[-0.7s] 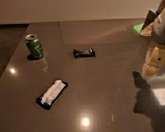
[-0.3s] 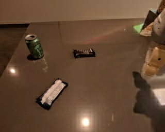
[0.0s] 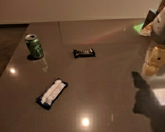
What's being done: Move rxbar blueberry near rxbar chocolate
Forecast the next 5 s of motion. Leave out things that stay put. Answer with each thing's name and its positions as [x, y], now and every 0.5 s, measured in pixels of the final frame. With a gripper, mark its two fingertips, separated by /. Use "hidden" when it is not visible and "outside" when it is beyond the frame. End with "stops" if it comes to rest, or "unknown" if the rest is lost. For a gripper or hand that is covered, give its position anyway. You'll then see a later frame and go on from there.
blue and white snack bar: [52, 94] [52, 94] [52, 94] [52, 94] [52, 94] [52, 94] [52, 94] [52, 94] [52, 94] [53, 94] [58, 84]
robot gripper: [145, 77]/[140, 34] [130, 80]/[119, 37] [115, 86]/[98, 43] [99, 93]/[78, 51] [88, 99]/[64, 60] [78, 103]/[53, 67] [74, 106]/[48, 72] [68, 107]/[45, 77] [60, 104]/[46, 86] [56, 97]/[49, 87] [61, 87]/[55, 78]

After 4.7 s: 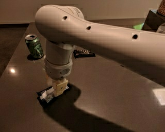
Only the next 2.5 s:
blue and white snack bar: [53, 93] [61, 80] [68, 68] [76, 59] [83, 58] [90, 57]
robot gripper: [56, 95]/[50, 86] [63, 83]/[58, 74] [70, 71]/[65, 62] [77, 62]/[73, 53] [84, 62]/[80, 50] [92, 62]/[86, 47]

